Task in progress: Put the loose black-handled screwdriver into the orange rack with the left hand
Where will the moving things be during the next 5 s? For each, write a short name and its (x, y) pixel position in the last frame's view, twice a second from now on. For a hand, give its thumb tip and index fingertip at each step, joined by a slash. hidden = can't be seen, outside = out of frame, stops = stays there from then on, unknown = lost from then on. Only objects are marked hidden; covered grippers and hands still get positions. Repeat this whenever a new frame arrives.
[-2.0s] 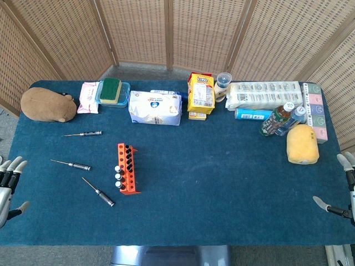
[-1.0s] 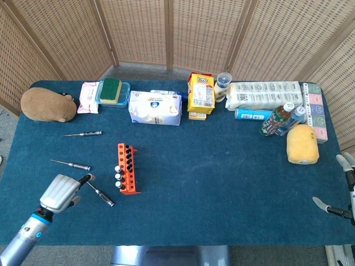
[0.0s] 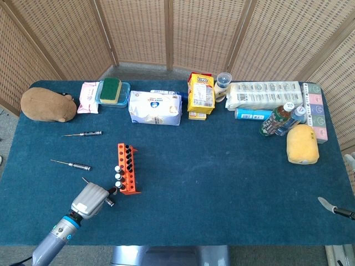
black-handled screwdriver: (100, 193) (100, 193) (100, 193) (100, 193) (100, 193) (103, 190) (99, 188) (94, 185) (91, 180) (89, 169) (97, 162)
left hand: (104, 205)/(115, 192) (108, 204)/(117, 194) (111, 204)/(118, 197) (112, 204)/(116, 199) (112, 204)/(116, 199) (111, 205)/(115, 201) (103, 202)/(107, 198) (90, 194)/(95, 189) (82, 182)/(86, 180) (79, 169)/(83, 168) (85, 163)/(89, 159)
right hand: (318, 198)/(345, 155) (320, 197)/(347, 155) (321, 197)/(350, 155) (322, 197)/(351, 155) (323, 197)/(352, 155) (325, 197)/(354, 155) (323, 197)/(353, 155) (321, 197)/(350, 155) (321, 197)/(349, 155) stops

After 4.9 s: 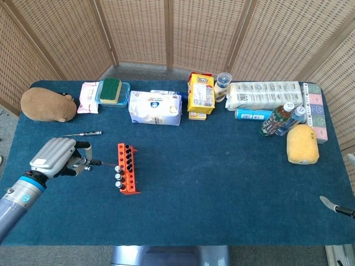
black-handled screwdriver: (96, 162) (99, 159) (101, 161) (103, 161) (104, 162) (106, 162) (107, 161) (108, 162) (109, 163) (109, 163) (112, 163)
left hand: (84, 164)/(89, 160) (87, 161)/(92, 156) (90, 162)/(94, 158) (92, 163)/(96, 158) (93, 163)/(97, 159) (97, 163)/(101, 159) (98, 162)/(102, 159) (99, 163)/(103, 160) (100, 163)/(104, 161) (101, 163)/(105, 161) (104, 163)/(108, 160)
right hand: (320, 196)/(347, 155) (318, 197)/(344, 155) (320, 197)/(347, 155) (321, 196)/(350, 155) (322, 196)/(352, 155) stops

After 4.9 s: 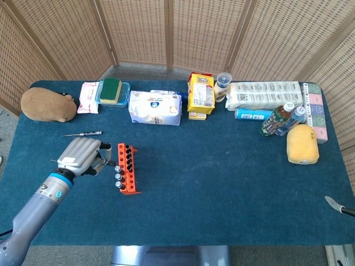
black-handled screwdriver: (112, 163) (113, 162) (118, 162) stops
left hand: (104, 163)/(108, 160) (106, 162)/(110, 158) (113, 162)/(118, 157) (114, 163)/(119, 157) (113, 163)/(118, 158) (113, 163)/(118, 158) (112, 165)/(116, 159) (113, 162)/(123, 147) (114, 158)/(126, 131) (107, 158)/(119, 127) (104, 158)/(116, 124)

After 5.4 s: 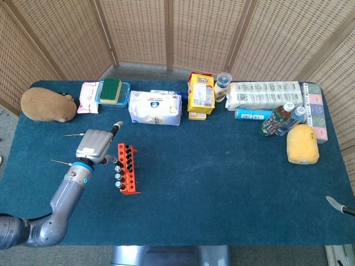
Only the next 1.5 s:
left hand: (109, 157)/(122, 123) (110, 156)/(125, 120) (90, 157)/(100, 118) (67, 165)/(74, 121)

